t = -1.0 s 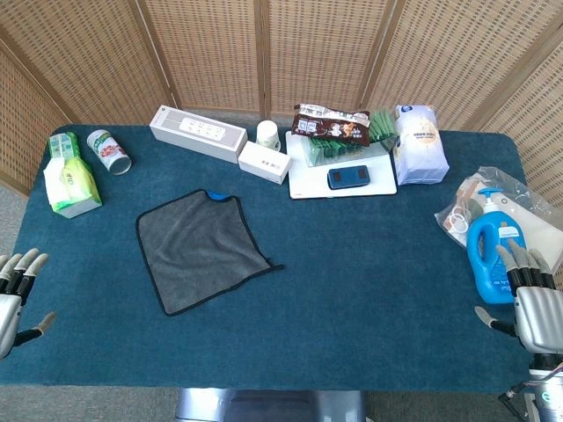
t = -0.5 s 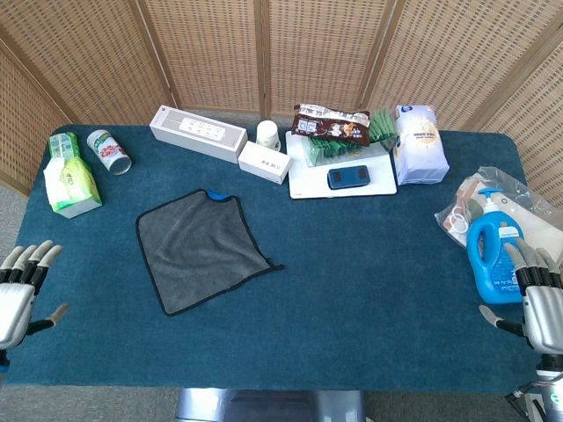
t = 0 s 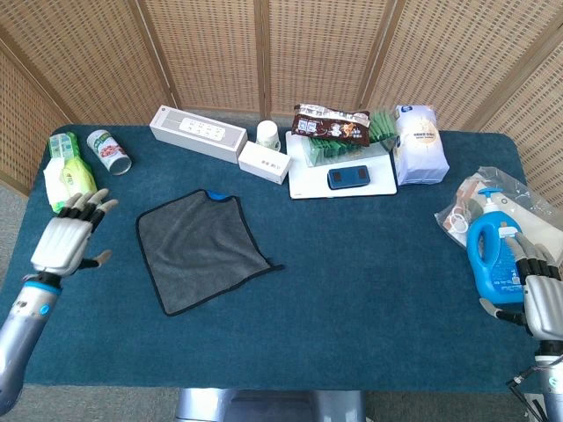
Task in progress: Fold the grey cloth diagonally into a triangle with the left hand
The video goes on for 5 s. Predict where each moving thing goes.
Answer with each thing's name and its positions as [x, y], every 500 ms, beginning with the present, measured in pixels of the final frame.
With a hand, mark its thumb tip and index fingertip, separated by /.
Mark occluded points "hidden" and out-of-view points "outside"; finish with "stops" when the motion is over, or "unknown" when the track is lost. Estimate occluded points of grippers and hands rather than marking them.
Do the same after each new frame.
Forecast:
grey and blue cloth: [201, 251] [201, 251] [201, 251] [201, 251] [201, 251] [201, 251] [201, 251] [200, 252] [200, 255] [197, 261] [195, 264]
left hand: [109, 252]/[116, 202] [159, 221]/[173, 178] [191, 213]/[208, 172] [212, 216]/[229, 181] [216, 208]/[230, 183] [220, 200]/[230, 187] [220, 198]/[227, 190] [217, 203]/[224, 195] [214, 218]/[221, 210] [187, 241]/[192, 232] [180, 268]/[186, 258]
right hand: [482, 300]/[507, 238] [492, 295]/[520, 234] [501, 293]/[531, 233] [503, 290]/[537, 232] [504, 291]/[537, 232] [504, 292]/[537, 232] [503, 293]/[536, 232] [500, 294]/[533, 233] [496, 296]/[533, 233] [494, 298]/[530, 233] [493, 298]/[522, 236]

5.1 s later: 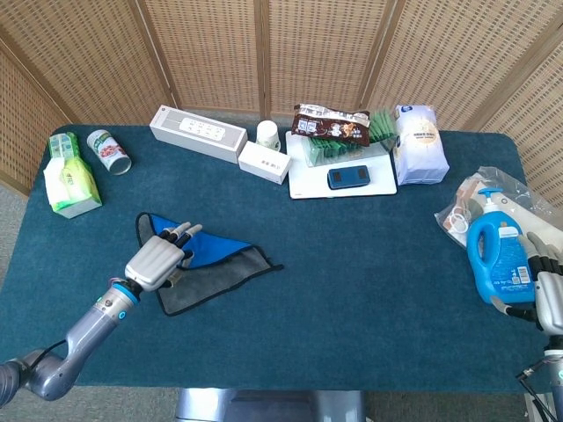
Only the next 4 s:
left hand: [180, 273]/[186, 263] [175, 287]/[181, 277] [167, 297]/[173, 288] [165, 302]/[171, 294] [163, 305]/[169, 297] [162, 307]/[174, 291] [159, 309]/[189, 270] [134, 284]/[149, 236] [84, 302]/[83, 250]

